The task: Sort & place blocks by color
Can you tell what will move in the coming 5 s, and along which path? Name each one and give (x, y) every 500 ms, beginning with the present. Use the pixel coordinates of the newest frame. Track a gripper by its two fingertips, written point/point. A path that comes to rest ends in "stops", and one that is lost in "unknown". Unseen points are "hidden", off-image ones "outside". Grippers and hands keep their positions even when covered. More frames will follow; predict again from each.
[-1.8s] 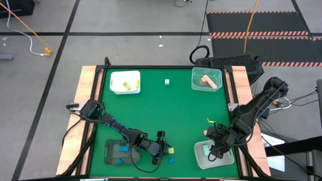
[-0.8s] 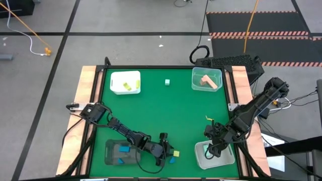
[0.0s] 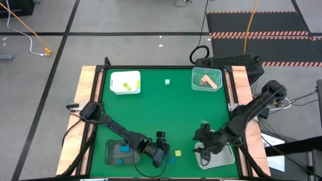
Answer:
yellow cube: (178, 153) (178, 153) (178, 153) (178, 153) (178, 153) (178, 153) (177, 152) (176, 150) (176, 136) (175, 132) (174, 130)
light grey plastic bin: (215, 153) (216, 153) (210, 146) (210, 146) (215, 145) stops
robot's left gripper: (170, 146)/(169, 152) (164, 154)/(164, 160) (164, 157)/(165, 164) (164, 157)/(165, 164) (164, 157)/(165, 164) (164, 157)/(165, 163) (165, 156)/(165, 162) (166, 152)/(168, 158) (174, 143)/(177, 147) (171, 132)/(175, 133) (172, 128)/(176, 130)
robot's right gripper: (193, 151)/(193, 140) (184, 153)/(183, 142) (179, 159)/(177, 148) (179, 159)/(176, 148) (179, 157)/(176, 146) (181, 159)/(178, 149) (179, 158)/(176, 150) (176, 152)/(175, 148) (175, 137)/(175, 133) (175, 133)/(175, 128) (174, 131)/(174, 127)

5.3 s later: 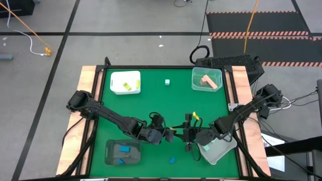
yellow cube: (173, 130) (173, 130) (171, 116) hidden hidden hidden (118, 89) stops
robot's left gripper: (172, 129)/(176, 131) (174, 129)/(175, 129) (171, 115)/(172, 116) (142, 85)/(144, 86) (125, 79)/(127, 79) (121, 82)/(123, 82) (119, 79)/(124, 81) stops
robot's right gripper: (172, 132)/(172, 128) (173, 133)/(174, 126) (185, 121)/(187, 111) (186, 100)/(190, 92) (176, 89)/(180, 81) (168, 80)/(173, 74) (164, 80)/(168, 75) (163, 84)/(166, 78) (164, 83)/(166, 77) (165, 83)/(166, 79) (166, 81)/(167, 79)

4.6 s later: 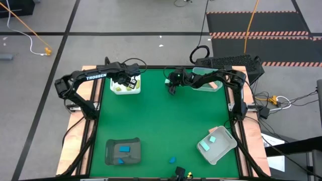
mint green cube: (167, 82) (168, 79) (177, 84) (195, 102) (210, 120) hidden hidden hidden (224, 144) stops
robot's left gripper: (119, 79)/(124, 82) (119, 79)/(124, 81) (130, 73)/(135, 74) (143, 73)/(147, 74) (144, 75)/(148, 77) (144, 85)/(148, 88) (149, 96)/(152, 100) (155, 118)/(157, 123) (153, 128)/(153, 134) (146, 140)/(147, 147) (144, 143)/(144, 150)
robot's right gripper: (165, 83)/(166, 79) (166, 80)/(167, 77) (172, 79)/(173, 76) (192, 103)/(193, 100) (217, 132)/(217, 129) (220, 140)/(220, 135) (218, 142)/(218, 134) (211, 143)/(208, 135) (190, 141)/(187, 132) (181, 153)/(178, 144) (179, 159)/(175, 150)

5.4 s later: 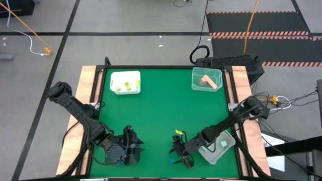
blue triangular block: (172, 160) (172, 160) (171, 158) (167, 149) (162, 134) (160, 125) (159, 119) (159, 117) (152, 126) (143, 137) (134, 144)
robot's left gripper: (144, 143)/(144, 150) (144, 143)/(144, 150) (144, 143)/(145, 150) (145, 141)/(146, 147) (152, 131)/(156, 136) (156, 120)/(162, 124) (159, 114)/(164, 117) (160, 114)/(163, 115) (158, 113)/(160, 114) (137, 139)/(140, 141) (119, 149)/(123, 150)
robot's right gripper: (173, 163)/(169, 154) (173, 165)/(169, 157) (171, 159)/(169, 155) (167, 155)/(166, 152) (163, 135)/(163, 132) (161, 125)/(161, 122) (159, 118)/(159, 115) (159, 119)/(159, 114) (169, 124)/(170, 116) (199, 130)/(200, 123) (211, 133)/(208, 127)

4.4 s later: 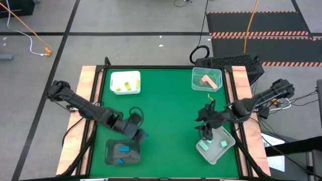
mint green cube: (224, 144) (224, 144) (224, 144) (224, 144) (219, 154) (214, 160) (213, 160) stops
blue triangular block: (145, 135) (136, 143) (126, 150) hidden hidden hidden hidden hidden hidden (120, 156) (120, 156)
light grey plastic bin: (215, 145) (215, 145) (215, 145) (215, 145) (211, 149) (209, 153) (210, 157) (211, 159) stops
robot's left gripper: (144, 133)/(147, 135) (119, 148)/(123, 149) (116, 152)/(122, 153) (121, 156)/(126, 158) (135, 157)/(140, 159) (136, 157)/(141, 158) (137, 155)/(141, 157) (137, 155)/(141, 157) (138, 153)/(142, 155) (147, 141)/(152, 142) (158, 130)/(162, 130)
robot's right gripper: (195, 127)/(195, 121) (210, 134)/(208, 127) (210, 134)/(206, 128) (209, 133)/(207, 129) (210, 136)/(210, 136) (209, 143)/(209, 143) (213, 147)/(213, 147) (215, 149)/(214, 148) (221, 155)/(220, 149) (218, 135)/(216, 129) (215, 137)/(214, 130)

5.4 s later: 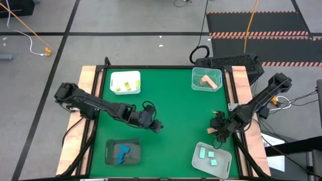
pink rectangular block: (212, 131) (211, 129) (205, 119) (200, 101) (203, 80) (209, 71) (210, 72) (210, 79) (210, 82) (210, 82) hidden
robot's left gripper: (159, 125)/(163, 127) (160, 116)/(164, 118) (158, 96)/(161, 100) (145, 83)/(147, 88) (137, 79)/(139, 85) (138, 77)/(140, 82) (138, 76)/(141, 81) (137, 82)/(139, 87) (142, 90)/(144, 94) (138, 97)/(140, 100) (134, 105)/(136, 108)
robot's right gripper: (212, 133)/(212, 126) (211, 132)/(211, 127) (208, 128)/(208, 125) (196, 104)/(198, 102) (200, 78)/(203, 76) (209, 70)/(212, 70) (207, 69)/(212, 69) (202, 66)/(209, 65) (200, 67)/(207, 65) (200, 68)/(206, 66) (196, 74)/(203, 70)

